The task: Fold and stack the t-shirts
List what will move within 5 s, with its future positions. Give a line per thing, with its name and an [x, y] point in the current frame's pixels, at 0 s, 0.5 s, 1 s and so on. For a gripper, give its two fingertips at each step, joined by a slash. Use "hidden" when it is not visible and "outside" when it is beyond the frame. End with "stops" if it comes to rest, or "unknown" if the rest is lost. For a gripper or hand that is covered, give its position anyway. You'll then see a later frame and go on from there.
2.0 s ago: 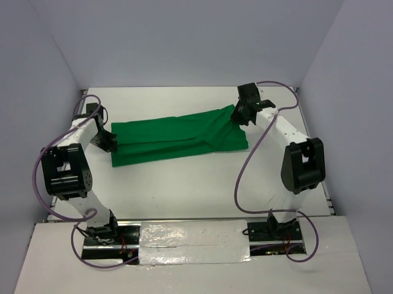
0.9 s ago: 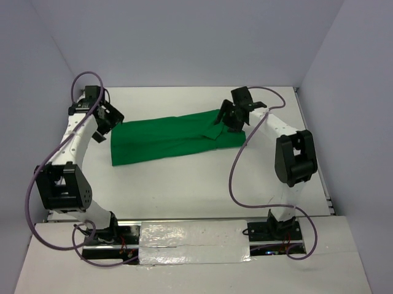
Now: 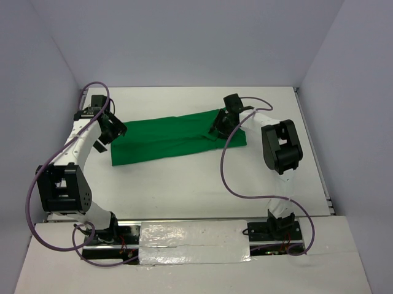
green t-shirt: [179, 135] [179, 135] [179, 135] [179, 135] [175, 136] [169, 138] [165, 138] [171, 140] [184, 145] stops
robot's left gripper: [107, 149]/[122, 135] [107, 149]/[122, 136] [106, 150]/[122, 137] [115, 146]/[131, 137] [116, 168]/[132, 158] [117, 136]/[134, 122] [115, 135]/[132, 121] [116, 143]/[133, 129] [133, 172]/[150, 160] [134, 187]/[150, 176] [134, 189]/[150, 177]
robot's right gripper: [209, 132]/[217, 137] [207, 126]/[213, 130] [188, 106]/[195, 111] [228, 134]/[236, 140] [212, 122]/[218, 131] [209, 116]/[221, 127] [175, 156]/[180, 159] [183, 156]/[183, 156] [209, 156]/[216, 161] [197, 192]/[205, 195] [202, 197]/[202, 197]

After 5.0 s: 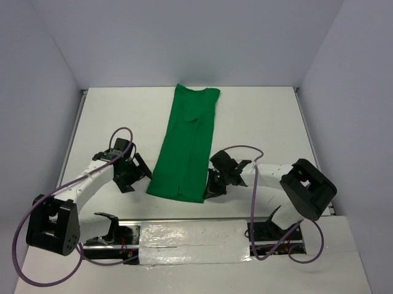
green t-shirt: [187, 146] [195, 148] [195, 148] [195, 148] [195, 132] [195, 128] stops
robot's left gripper: [135, 189]/[151, 178] [152, 205]/[166, 198] [164, 203]/[169, 201] [167, 202]/[167, 202] [175, 160]/[175, 160] [175, 134]/[175, 134] [171, 129]/[171, 129] [159, 125]/[176, 119] [157, 162]/[169, 155] [168, 161]/[176, 155] [170, 157]/[174, 153]
robot's right gripper: [203, 197]/[203, 197] [222, 197]/[222, 197] [218, 200]/[222, 201] [222, 199]/[222, 199] [219, 156]/[219, 156] [219, 136]/[219, 136] [216, 126]/[216, 126] [211, 122]/[227, 128] [214, 155]/[226, 165] [214, 154]/[218, 161] [214, 153]/[216, 157]

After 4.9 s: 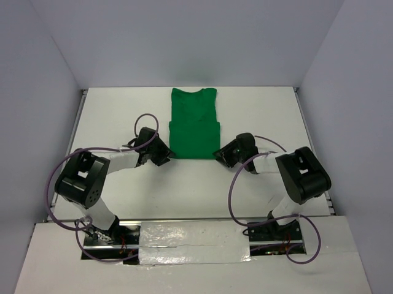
green t-shirt: [194, 125] [195, 126] [194, 148] [192, 149] [191, 145] [191, 141] [190, 138] stops
robot's left gripper: [169, 160]/[174, 154] [172, 153]/[172, 153] [170, 179]/[170, 179] [170, 178]/[170, 178] [164, 143]/[164, 143] [168, 123]/[168, 123] [168, 119]/[170, 118] [159, 114]/[172, 105] [162, 113]/[177, 106] [163, 115]/[179, 109] [160, 118]/[176, 112]
robot's right gripper: [214, 153]/[217, 158] [216, 157]/[216, 157] [221, 173]/[221, 173] [225, 174]/[225, 174] [217, 143]/[217, 143] [215, 128]/[215, 128] [210, 118]/[213, 119] [210, 107]/[223, 115] [208, 113]/[222, 118] [199, 120]/[213, 125] [206, 105]/[222, 112]

